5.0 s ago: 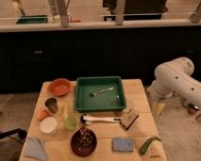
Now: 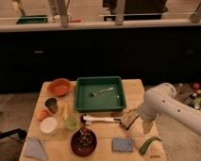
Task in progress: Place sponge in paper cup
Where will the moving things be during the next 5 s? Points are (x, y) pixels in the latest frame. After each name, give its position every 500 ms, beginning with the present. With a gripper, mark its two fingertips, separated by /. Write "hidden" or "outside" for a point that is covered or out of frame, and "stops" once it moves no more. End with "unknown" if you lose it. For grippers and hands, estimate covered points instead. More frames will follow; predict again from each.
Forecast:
robot's right gripper: (146, 133)/(133, 112) (144, 136)/(130, 116) (141, 139)/(128, 118) (138, 149)/(129, 125) (134, 152)/(127, 127) (130, 155)/(124, 129) (128, 156)/(123, 130) (126, 157)/(121, 131) (124, 158)/(120, 133) (124, 155)/(120, 131) (124, 150)/(121, 135)

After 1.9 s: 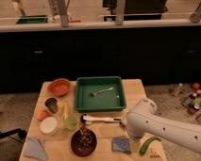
blue sponge: (123, 145) (123, 145) (123, 145) (123, 144) (122, 143) (122, 142) (122, 142) (118, 140) (113, 137) (108, 134) (103, 132)
robot's right gripper: (134, 151)/(128, 126) (130, 154)/(124, 128) (128, 156)/(123, 130) (126, 157)/(122, 131) (125, 158)/(120, 132) (124, 157)/(120, 132) (124, 152)/(121, 134) (123, 147)/(121, 134) (122, 139)/(122, 136) (121, 136)/(120, 135) (118, 133)/(117, 131)

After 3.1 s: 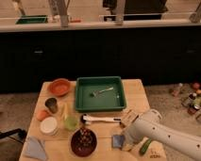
blue sponge: (122, 142) (117, 139) (112, 136) (107, 134) (102, 131) (98, 129) (93, 126) (88, 124) (83, 121) (78, 118) (73, 116)
robot's right gripper: (124, 150)/(121, 135) (123, 147)/(121, 134) (122, 138)/(122, 136) (120, 135)/(120, 134) (117, 133)/(117, 131) (114, 129)/(114, 127) (109, 126)/(108, 124) (103, 121)/(102, 120) (96, 119)/(95, 117) (88, 117)/(87, 115) (76, 117)/(75, 115)

